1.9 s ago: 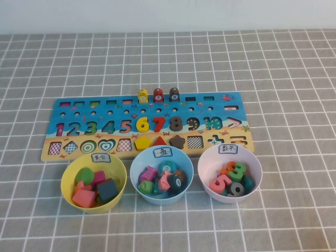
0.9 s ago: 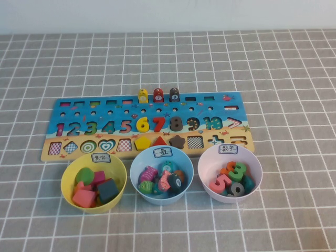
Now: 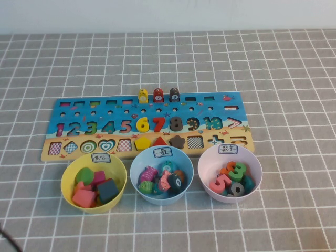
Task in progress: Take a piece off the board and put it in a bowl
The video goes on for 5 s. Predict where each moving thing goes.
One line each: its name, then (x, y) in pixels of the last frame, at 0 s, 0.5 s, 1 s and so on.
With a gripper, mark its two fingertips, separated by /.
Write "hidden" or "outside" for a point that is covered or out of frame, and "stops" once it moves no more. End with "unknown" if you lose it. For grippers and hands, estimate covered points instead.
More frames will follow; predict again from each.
robot's left gripper: outside (25, 158)/(26, 158) (90, 121)/(90, 121) (127, 119)/(128, 119) (132, 117)/(145, 119) (134, 119)/(149, 121) (133, 119)/(147, 122) (134, 121)/(148, 125) (134, 119)/(148, 124) (134, 118)/(147, 123) (134, 124)/(148, 128)

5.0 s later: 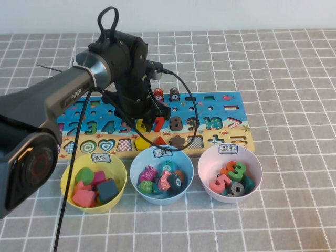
yellow number 6 piece: (142, 124) (142, 118) (143, 112) (142, 104) (137, 90) hidden (162, 171) (176, 177) hidden hidden hidden
robot's left gripper: (134, 124)/(148, 128) (136, 125)/(147, 127) (137, 125)/(148, 127) (139, 104)/(149, 106) (123, 90)/(135, 94) (94, 129)/(108, 134) (143, 163)/(155, 173) (176, 182)/(187, 191) (210, 182)/(222, 189) (228, 177)/(241, 182) (233, 173)/(247, 177)

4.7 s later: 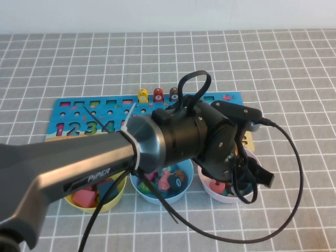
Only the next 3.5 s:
robot's left gripper: (230, 175)/(244, 180) (230, 173)/(243, 178) (224, 169)/(248, 179) (194, 154)/(199, 156) (136, 172)/(136, 172) (120, 191)/(120, 191) (78, 165)/(78, 165) outside

